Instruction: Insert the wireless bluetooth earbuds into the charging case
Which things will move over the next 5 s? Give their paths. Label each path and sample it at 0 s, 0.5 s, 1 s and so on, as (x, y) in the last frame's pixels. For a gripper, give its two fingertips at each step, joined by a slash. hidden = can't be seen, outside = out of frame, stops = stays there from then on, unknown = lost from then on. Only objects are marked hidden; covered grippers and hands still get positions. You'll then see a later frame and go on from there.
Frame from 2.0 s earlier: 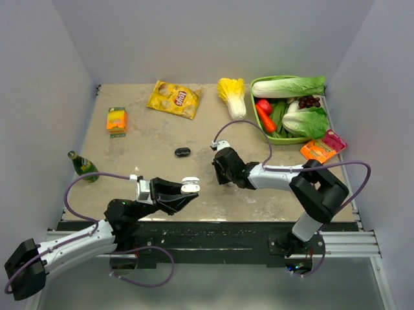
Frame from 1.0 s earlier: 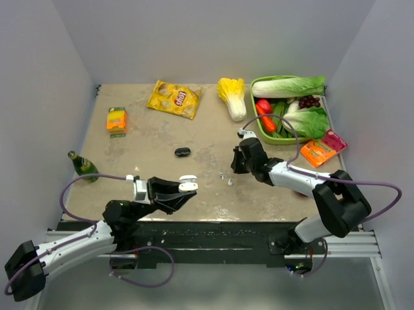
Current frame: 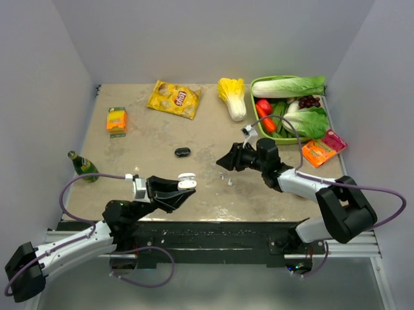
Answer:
robot's right gripper: (217, 161)/(223, 160) (220, 159)/(233, 158) (219, 170)/(232, 169) (219, 173)/(227, 172) (218, 172)/(225, 170) (218, 174)/(230, 171) (228, 172)/(229, 171) (227, 173)/(228, 173) (223, 172)/(224, 171) (214, 162)/(225, 159) (211, 170)/(221, 166)

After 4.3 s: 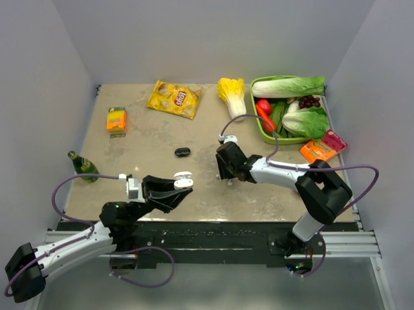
robot's right gripper: (222, 172)/(232, 170) (209, 165)/(220, 161) (211, 175)/(221, 170) (213, 178)/(222, 174) (213, 179)/(221, 175) stops

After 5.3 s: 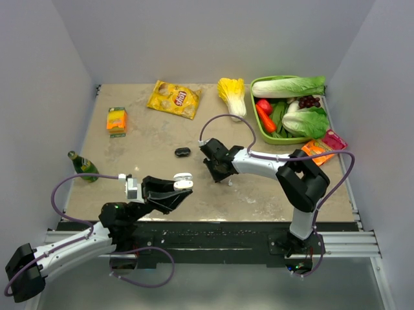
white charging case: (183, 181) (183, 181) (189, 176) (201, 176) (209, 169) (213, 160) (212, 153) (212, 150) stops
white earbud: hidden hidden hidden (222, 137) (215, 143) (212, 143) (210, 145) hidden hidden hidden (207, 149)
robot's left gripper: (190, 183)/(192, 189) (190, 182)/(192, 189) (195, 178)/(197, 184) (204, 181)/(207, 186) (214, 170)/(216, 176) (220, 157)/(223, 164) (219, 153)/(222, 159) stops
robot's right gripper: (216, 179)/(219, 177) (215, 171)/(219, 169) (222, 134)/(226, 133) (217, 138)/(220, 135) (212, 144)/(215, 141) (209, 143)/(212, 140) (208, 146)/(210, 143) (204, 150)/(207, 147) stops

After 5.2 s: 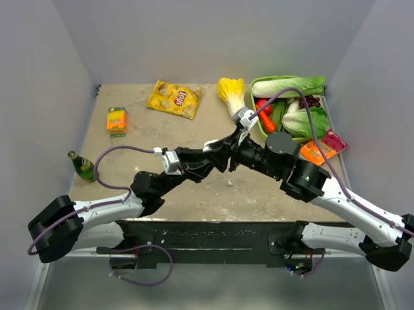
white charging case: (211, 147) (210, 145) (212, 140) (213, 137) hidden hidden (212, 133) (211, 131) stops
white earbud: (207, 149) (206, 146) (208, 144) hidden hidden hidden hidden (208, 136) stops
robot's left gripper: (218, 150)/(222, 156) (216, 147)/(220, 153) (217, 139)/(222, 144) (218, 135)/(223, 141) (218, 134)/(223, 139) (217, 134)/(222, 139) (216, 133)/(221, 138) stops
robot's right gripper: (203, 153)/(210, 145) (213, 133)/(227, 125) (207, 135)/(225, 127) (207, 135)/(225, 128) (206, 134)/(224, 127) (207, 134)/(225, 128) (210, 137)/(228, 130) (211, 137)/(229, 131) (217, 135)/(236, 129) (217, 135)/(237, 126) (206, 139)/(226, 129)

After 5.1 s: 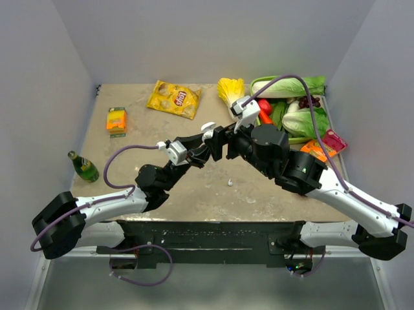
robot's right gripper: (206, 139)/(227, 128) (208, 136)/(229, 127) (209, 136)/(230, 127) (211, 135)/(233, 126) (216, 138)/(237, 128) (203, 139)/(224, 126) (205, 137)/(227, 126) (206, 137)/(228, 126) stops

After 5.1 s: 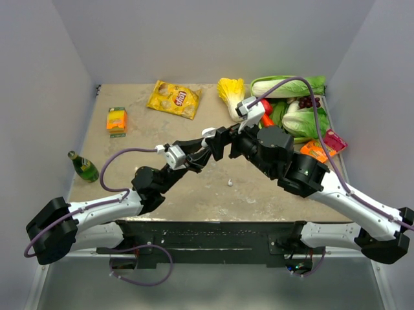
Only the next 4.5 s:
white charging case: (210, 137) (208, 136) (201, 148) (191, 174) (189, 179) stops
white earbud: hidden (206, 140) (198, 152) (188, 176) (185, 182) stops
robot's left gripper: (212, 137)/(217, 142) (211, 136)/(216, 142) (201, 148)/(206, 154) (194, 174)/(196, 181) (194, 180)/(196, 187) stops
robot's right gripper: (208, 137)/(231, 126) (210, 137)/(233, 126) (230, 135)/(255, 129) (233, 164)/(253, 159) (241, 183)/(242, 183) (234, 188)/(234, 188) (235, 184)/(235, 184) (227, 183)/(228, 183) (215, 175)/(224, 173) (216, 175)/(226, 172)

